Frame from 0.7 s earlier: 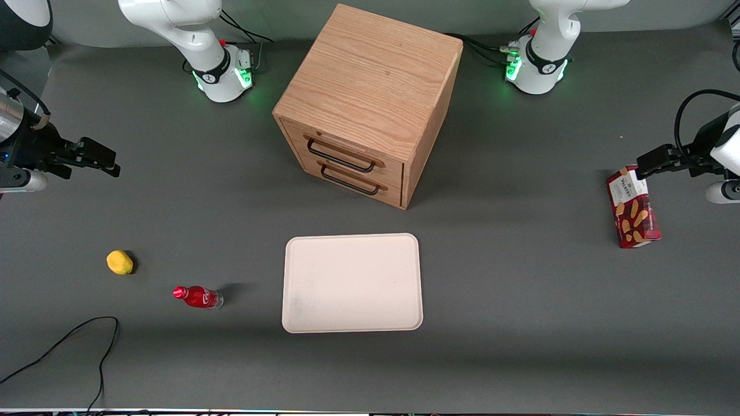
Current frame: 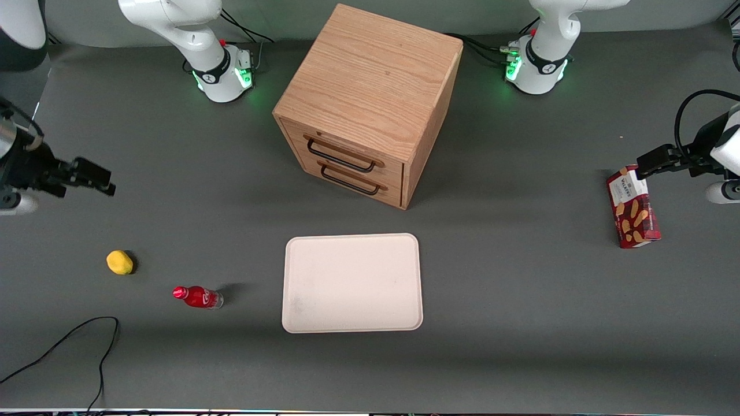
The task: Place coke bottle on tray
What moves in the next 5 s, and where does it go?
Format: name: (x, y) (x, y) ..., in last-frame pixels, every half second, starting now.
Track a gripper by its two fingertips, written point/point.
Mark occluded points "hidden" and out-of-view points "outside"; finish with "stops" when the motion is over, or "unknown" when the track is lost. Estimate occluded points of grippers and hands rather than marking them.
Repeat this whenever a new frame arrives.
red coke bottle: (200, 297) (200, 297) (200, 297) (200, 297) (200, 297) (201, 298) (201, 298) (206, 286) (211, 274) (271, 297) (292, 307)
left gripper: (114, 194)/(111, 176) (144, 227)/(142, 211) (174, 260)/(173, 247) (203, 293)/(204, 283) (201, 295)/(202, 285) (196, 295)/(198, 286) (192, 296)/(193, 288) (194, 282)/(196, 271) (196, 267)/(200, 252) (268, 288)/(272, 272) (295, 301)/(299, 288)

